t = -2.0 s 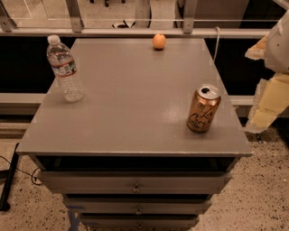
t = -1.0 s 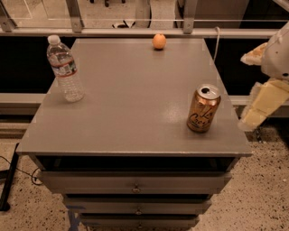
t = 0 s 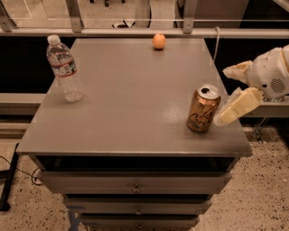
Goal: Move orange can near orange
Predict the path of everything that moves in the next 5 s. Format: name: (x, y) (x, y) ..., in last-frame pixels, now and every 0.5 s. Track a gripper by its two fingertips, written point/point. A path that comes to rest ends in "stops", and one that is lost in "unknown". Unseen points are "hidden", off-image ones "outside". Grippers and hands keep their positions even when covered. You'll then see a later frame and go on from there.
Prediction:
orange LaCroix can: (204, 108) (203, 107) (201, 104) (199, 100) (198, 87) (198, 76) (199, 72) (208, 60) (210, 49) (199, 43) (186, 40)
robot gripper: (215, 122)/(224, 72) (209, 120)/(218, 80) (199, 113)/(208, 92) (196, 108)/(205, 89) (196, 96)/(205, 75) (198, 85)/(205, 64) (198, 82)/(206, 60) (207, 68)/(214, 50) (206, 56)/(214, 40) (196, 50)/(204, 35) (184, 47)/(191, 33)

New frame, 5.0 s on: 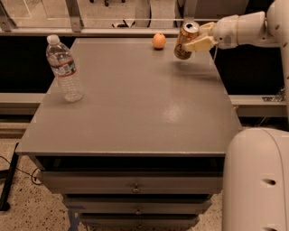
orange LaCroix can: (186, 40) (181, 44) (182, 42) (186, 38) (191, 32) (192, 33) (189, 36) (183, 37) (178, 39) (176, 39) (176, 40)
robot gripper: (184, 47)/(191, 33) (178, 49)/(185, 36) (179, 47)/(186, 35) (182, 42)/(190, 32) (185, 37)/(194, 28) (186, 36)/(195, 28) (183, 38)/(192, 31) (179, 40)/(187, 32) (174, 41)/(182, 34) (172, 42)/(180, 35) (171, 42)/(179, 35)

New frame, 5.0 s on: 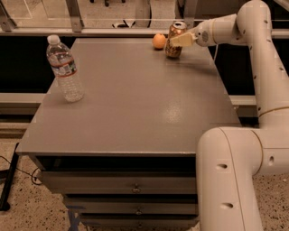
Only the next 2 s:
robot gripper: (171, 42)/(179, 35) (169, 44)/(179, 33) (174, 46)/(186, 31) (187, 44)/(200, 27) (210, 36)/(220, 21)

